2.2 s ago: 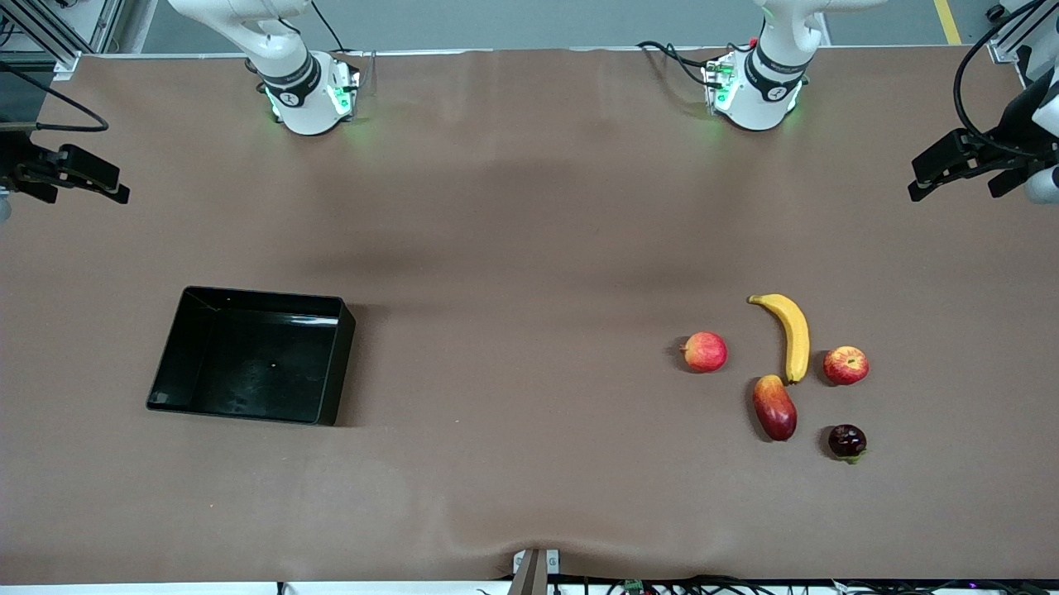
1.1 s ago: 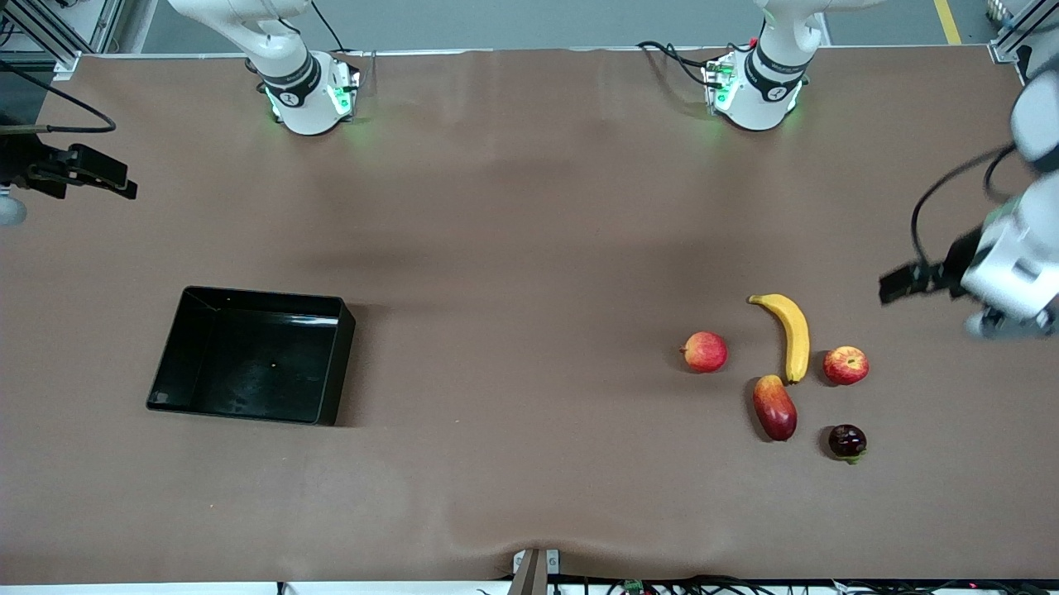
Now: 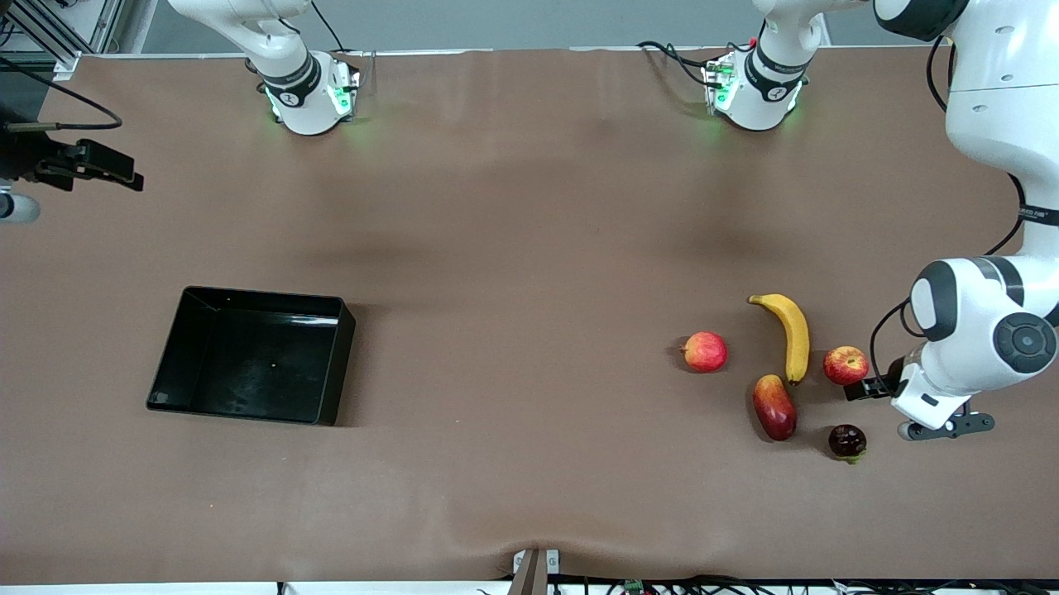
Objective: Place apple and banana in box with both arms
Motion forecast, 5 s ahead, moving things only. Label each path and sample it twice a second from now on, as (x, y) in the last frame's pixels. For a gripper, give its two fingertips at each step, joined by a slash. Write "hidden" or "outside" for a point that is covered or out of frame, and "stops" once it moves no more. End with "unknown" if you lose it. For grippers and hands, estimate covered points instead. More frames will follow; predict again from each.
black box: (253, 355) (253, 355) (253, 355) (253, 355) (253, 355) (253, 355) (254, 355) (290, 346) (375, 323) (459, 301) (543, 280)
red apple: (846, 365) (846, 365) (846, 365) (855, 377) (849, 369) (810, 353) (743, 331) (718, 319) (715, 314) hidden hidden
robot's left gripper: (852, 396)/(899, 388) (830, 381)/(875, 373) (823, 370)/(864, 363) (838, 382)/(876, 377) (834, 376)/(878, 374) (791, 358)/(835, 351) (713, 337)/(752, 323) (690, 329)/(729, 314) (699, 316)/(738, 299) (667, 291)/(705, 272) (637, 277)/(673, 257)
robot's right gripper: (74, 185)/(138, 185) (37, 224)/(96, 232) (85, 280)/(135, 288) (120, 316)/(167, 320) (148, 339)/(192, 340) (180, 339)/(208, 341) (190, 344)/(192, 344) (205, 337)/(206, 336) (311, 322)/(312, 322) (408, 287)/(410, 287) (489, 256)/(490, 256)

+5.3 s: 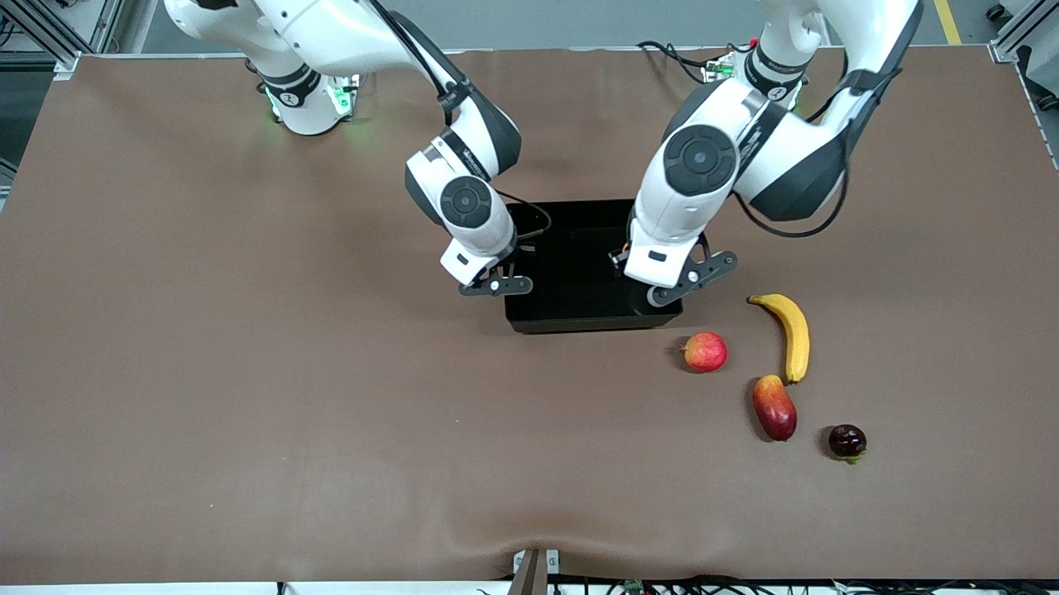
yellow banana: (791, 334) (791, 334) (791, 334) (791, 334) (791, 334) (791, 334) (791, 334) (791, 335) (789, 337) (744, 316) (689, 290)
robot's left gripper: (626, 270)/(661, 251) (608, 268)/(639, 250) (608, 252)/(637, 236) (610, 257)/(638, 242) (608, 274)/(644, 252) (700, 315)/(744, 292) (762, 337)/(805, 320) (776, 342)/(818, 327) (784, 339)/(811, 330) (772, 320)/(791, 314) (690, 292)/(708, 284)
robot's right gripper: (508, 262)/(509, 262) (515, 267)/(529, 267) (504, 273)/(547, 274) (463, 285)/(510, 286) (353, 301)/(399, 294) (243, 264)/(290, 258) (175, 236)/(222, 235) (106, 196)/(164, 193) (62, 165)/(129, 157) (72, 214)/(137, 209) (98, 211)/(166, 206)

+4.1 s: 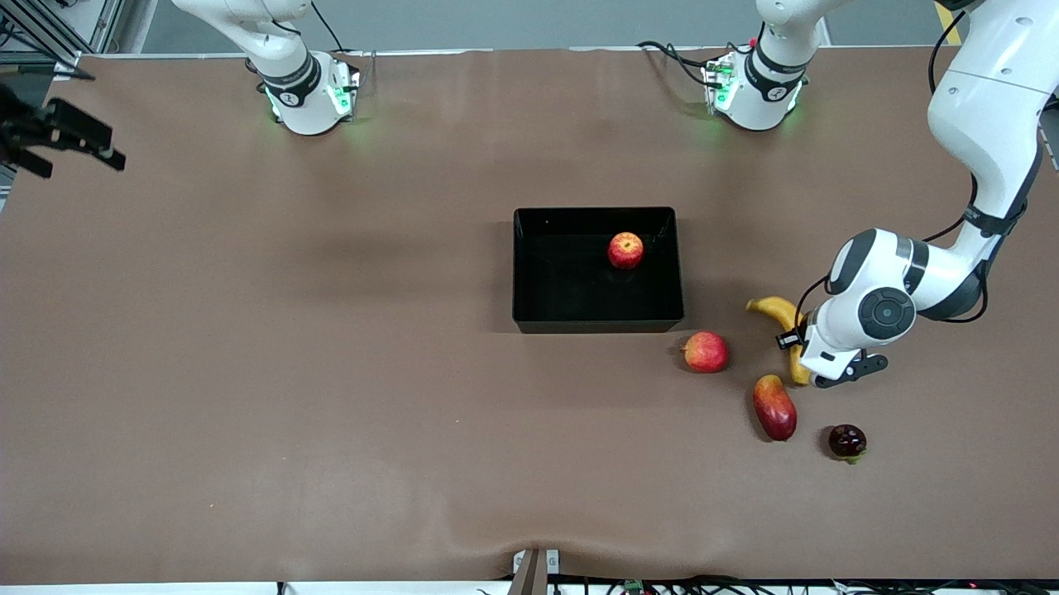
yellow banana: (789, 337) (734, 311) (676, 288) (602, 279) (580, 276) (564, 276) stops
robot's left gripper: (787, 339)/(809, 331) (763, 314)/(782, 308) (670, 287)/(688, 279) (598, 279)/(615, 272) (571, 268)/(588, 263) (562, 276)/(578, 272) (584, 324)/(625, 308) (731, 328)/(789, 308) (842, 274)/(914, 259) (909, 211)/(984, 205) (908, 162)/(981, 155)
robot's right gripper: (55, 172)/(123, 164) (80, 215)/(144, 210) (98, 210)/(167, 205) (63, 206)/(132, 204) (63, 205)/(131, 203) (66, 195)/(132, 199) (72, 198)/(138, 201) stops

